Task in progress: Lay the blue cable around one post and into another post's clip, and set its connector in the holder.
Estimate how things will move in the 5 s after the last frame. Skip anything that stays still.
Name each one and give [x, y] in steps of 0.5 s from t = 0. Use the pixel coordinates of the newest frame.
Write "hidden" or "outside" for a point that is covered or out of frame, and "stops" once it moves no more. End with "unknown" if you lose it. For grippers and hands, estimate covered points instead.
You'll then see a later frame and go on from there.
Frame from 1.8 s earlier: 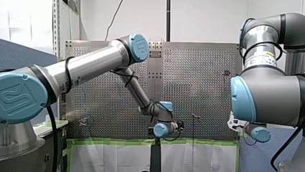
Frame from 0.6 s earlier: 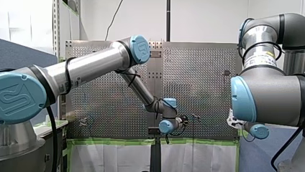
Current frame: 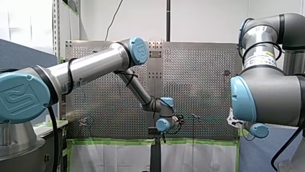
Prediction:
robot's left gripper: [183, 119] [183, 119] [182, 122] [182, 120] [182, 120] [182, 120] [185, 125] [185, 125] [190, 120] stops
robot's right gripper: [238, 117] [238, 117] [237, 117] [237, 116] [236, 115] [235, 115] [233, 115] stops

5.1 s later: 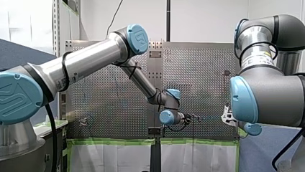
robot's left gripper: [190, 120] [188, 117] [181, 107] [175, 97] [165, 95] [160, 88] [159, 83] [152, 77] [145, 84] [137, 96] [136, 94]
robot's right gripper: [232, 115] [232, 116] [232, 115] [231, 115] [231, 115] [230, 115] [230, 115] [230, 115] [230, 115] [231, 115] [232, 109]

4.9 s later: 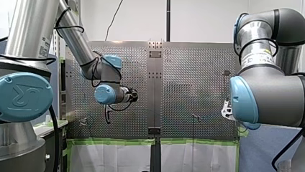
blue cable with connector: [155, 112] [156, 110] [157, 107] [158, 104] [159, 101] [160, 99] [160, 100] stops
robot's right gripper: [231, 110] [232, 105] [232, 97] [231, 86] [231, 73] [233, 70] [232, 73] [229, 72] [229, 75] [229, 75] [227, 73]

